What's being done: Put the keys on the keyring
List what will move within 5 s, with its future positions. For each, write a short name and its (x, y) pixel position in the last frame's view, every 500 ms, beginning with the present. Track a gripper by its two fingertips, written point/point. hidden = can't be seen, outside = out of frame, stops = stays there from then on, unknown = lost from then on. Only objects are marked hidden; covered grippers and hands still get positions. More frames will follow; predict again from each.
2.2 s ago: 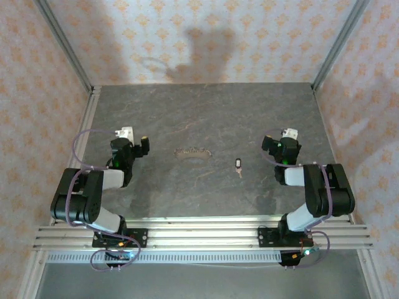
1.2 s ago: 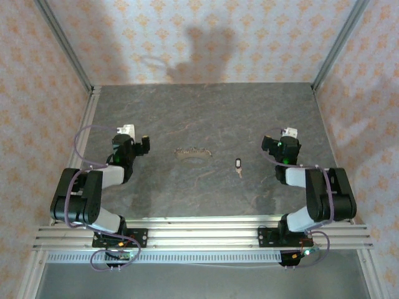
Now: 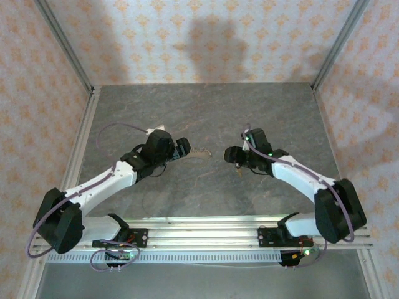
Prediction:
robot's right gripper: (227, 155)/(238, 158) (215, 157)/(224, 158) (209, 157)/(217, 156) (211, 155)/(217, 154) (209, 156)/(214, 155) (210, 155)/(213, 155) (211, 156)/(212, 156) (212, 156)/(215, 155) (210, 153)/(215, 152) stops

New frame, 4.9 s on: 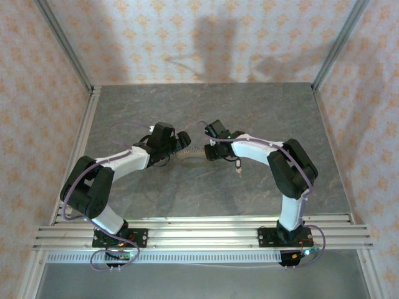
metal keyring plate with small rings: (193, 157) (193, 157) (193, 157) (193, 157) (193, 157) (194, 153) (196, 146) (196, 143) (197, 157) (198, 164) (198, 164)
robot's left gripper: (170, 148)/(186, 139) (171, 147)/(187, 138) (171, 147)/(187, 138) (171, 147)/(188, 137) (172, 147)/(188, 138) (171, 145)/(187, 136) (170, 131)/(188, 125) (175, 129)/(191, 125) (173, 131)/(190, 127) stops
robot's right gripper: (209, 154)/(214, 153) (209, 157)/(217, 155) (209, 156)/(214, 154) (209, 157)/(214, 156) (209, 156)/(212, 155) (210, 151)/(210, 151) (209, 140)/(209, 140) (211, 136)/(211, 136) (216, 159)/(216, 159) (216, 164)/(219, 164) (217, 159)/(223, 159)

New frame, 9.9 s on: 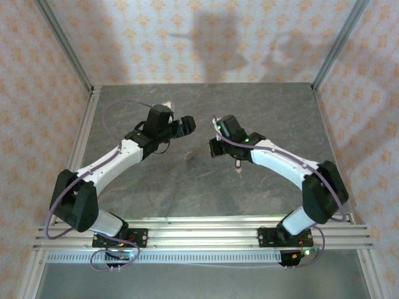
metal keyring plate with small rings: (198, 156) (196, 133) (195, 134) (194, 136) (195, 135) (204, 135) (206, 136) (202, 137) stops
robot's left gripper: (175, 127)/(192, 122) (173, 114)/(187, 109) (185, 112)/(192, 110) (199, 116)/(204, 116) (203, 116)/(207, 116) (207, 119)/(209, 119) (208, 120)/(209, 120) (199, 114)/(205, 114) (204, 118)/(209, 119) (201, 113)/(206, 114) (201, 110)/(206, 112)
robot's right gripper: (212, 146)/(212, 146) (206, 122)/(206, 122) (207, 124)/(207, 124) (207, 123)/(207, 123) (208, 121)/(208, 121) (211, 119)/(211, 119) (212, 119)/(212, 119) (213, 121)/(213, 121) (211, 117)/(211, 117) stops

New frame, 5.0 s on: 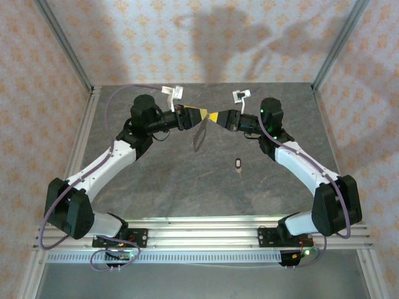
metal keyring plate with small rings: (200, 135) (200, 135) (201, 135) (201, 135) (201, 136) (200, 137) (204, 139) (207, 141) (211, 140) (216, 139) (218, 149)
robot's left gripper: (201, 110)/(206, 112) (208, 114)/(212, 116) (208, 118)/(212, 120) (201, 112)/(207, 114) (208, 113)/(211, 115) (208, 114)/(210, 115) (207, 120)/(207, 120) (208, 118)/(208, 118) (209, 118)/(209, 118) (211, 122)/(211, 122) (211, 124)/(211, 124)
robot's right gripper: (211, 116)/(211, 116) (211, 116)/(211, 116) (211, 116)/(211, 116) (211, 117)/(211, 117) (211, 116)/(211, 116) (211, 115)/(211, 115) (210, 117)/(210, 117) (210, 116)/(210, 116) (211, 115)/(212, 116) (212, 112)/(216, 114) (221, 117)/(225, 120)

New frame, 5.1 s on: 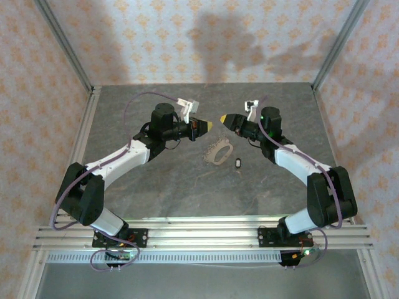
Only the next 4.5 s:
metal keyring plate with small rings: (219, 151) (219, 151) (213, 154) (201, 158) stops
robot's left gripper: (211, 124)/(211, 124) (200, 129)/(208, 129) (195, 129)/(206, 129) (194, 127)/(205, 127) (192, 129)/(204, 128) (185, 145)/(199, 135) (184, 156)/(198, 142) (185, 167)/(200, 154) (184, 162)/(198, 148) (183, 155)/(196, 141)
robot's right gripper: (222, 119)/(225, 121) (227, 136)/(233, 140) (225, 143)/(232, 146) (215, 139)/(222, 140) (219, 150)/(226, 150) (219, 148)/(226, 149) (218, 156)/(225, 157) (218, 156)/(225, 158) (216, 156)/(223, 158) (202, 159)/(209, 160)

